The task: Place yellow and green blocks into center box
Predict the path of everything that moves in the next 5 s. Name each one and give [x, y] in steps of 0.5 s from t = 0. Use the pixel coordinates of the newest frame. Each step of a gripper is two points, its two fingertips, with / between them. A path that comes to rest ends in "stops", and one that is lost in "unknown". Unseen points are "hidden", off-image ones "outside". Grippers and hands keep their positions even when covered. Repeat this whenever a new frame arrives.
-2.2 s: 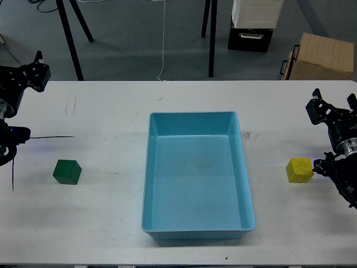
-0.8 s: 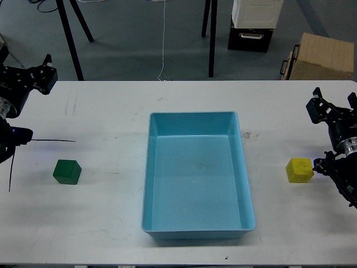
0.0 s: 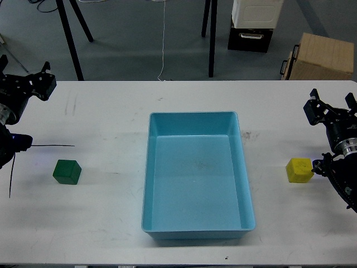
robot's left gripper: [10, 57]/[50, 64] [15, 69]/[53, 75] [7, 73]/[45, 78] [6, 72]/[44, 76] [0, 76]/[38, 81] outside/[38, 82] outside/[38, 82] [1, 78]/[39, 83] stops
robot's right gripper: [348, 96]/[315, 91] [348, 96]/[315, 92] [348, 96]/[315, 92] [349, 95]/[316, 91] outside/[347, 83] outside outside outside outside outside [340, 83]/outside

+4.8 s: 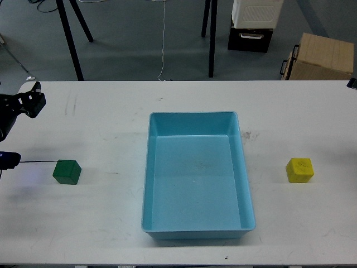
yellow block: [300, 170] [300, 170] [300, 170] [300, 170] [300, 170] [299, 170] [297, 169] [295, 168] [288, 128] [251, 105] [194, 145]
robot's left gripper: [2, 80]/[40, 84] [2, 80]/[39, 85] [2, 81]/[39, 85] [1, 80]/[39, 85] [1, 82]/[39, 87] [1, 81]/[39, 86] outside/[38, 87] outside/[38, 87] outside/[37, 89] outside/[31, 88] outside/[26, 87]
robot's right gripper: [352, 80]/outside [328, 87]/[350, 106] [307, 123]/[329, 140] [292, 148]/[316, 162] [286, 152]/[311, 165] [285, 164]/[310, 176] [285, 163]/[305, 173] [288, 167]/[294, 170] [291, 118]/[295, 120] [222, 118]/[224, 119] [183, 149]/[193, 153]

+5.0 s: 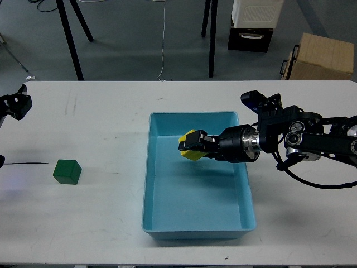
yellow block: [194, 145] [194, 149] [179, 161] stops
robot's left gripper: outside/[26, 87] outside/[26, 87] outside/[26, 87] outside/[26, 87] outside/[27, 87] outside/[27, 87] outside/[26, 88] outside outside/[1, 78] [52, 129]/[36, 133] [38, 160]/[12, 157]
robot's right gripper: [183, 148]/[192, 153] [181, 140]/[205, 151] [184, 128]/[207, 141] [240, 56]/[252, 84] [303, 28]/[282, 63] [335, 56]/[303, 62] [325, 56]/[292, 67] [325, 58]/[293, 70] [325, 57]/[292, 70] [327, 56]/[294, 68] [330, 54]/[296, 66]

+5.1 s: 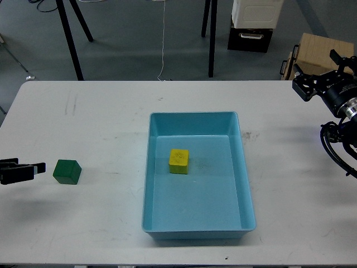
robot's left gripper: [40, 163]/[13, 159] [38, 171]/[10, 163] [47, 166]/[19, 160] [54, 161]/[27, 156] [65, 156]/[39, 153] [62, 164]/[36, 161] [76, 161]/[51, 158] [75, 166]/[48, 164] [76, 169]/[49, 165] [78, 171]/[55, 167] [70, 169]/[63, 168]
robot's right gripper: [331, 54]/[297, 66] [338, 51]/[303, 63] [347, 50]/[312, 63] [347, 49]/[312, 63] [352, 48]/[315, 61] [353, 47]/[317, 61] [356, 46]/[319, 60] outside/[323, 60] outside/[326, 59] stops

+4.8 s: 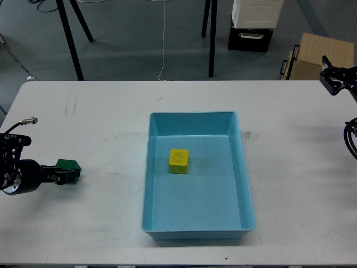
green block: [68, 171] [57, 158] [108, 125] [166, 155] [180, 153] [182, 180] [184, 199] [185, 203] stops
robot's left gripper: [73, 169]/[60, 167] [61, 156]/[53, 155] [102, 117]/[96, 115] [171, 154]/[165, 151] [186, 151]/[180, 147] [188, 151]/[169, 143] [185, 145]/[163, 139] [140, 7]/[129, 33] outside/[41, 17] [32, 33]/[64, 56] [49, 43]/[76, 67]
robot's right gripper: outside/[326, 58] outside/[326, 59] outside/[326, 64] outside/[330, 67] outside/[335, 68] outside/[335, 68] outside/[335, 68] outside/[334, 68] outside/[330, 65] stops

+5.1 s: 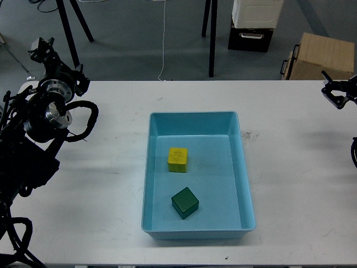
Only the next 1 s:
robot's left gripper: [52, 43]/[79, 67] [54, 48]/[81, 71] [46, 65]/[79, 75]
robot's right gripper: outside/[329, 68] [353, 43]/[318, 66] [355, 60]/[323, 62]

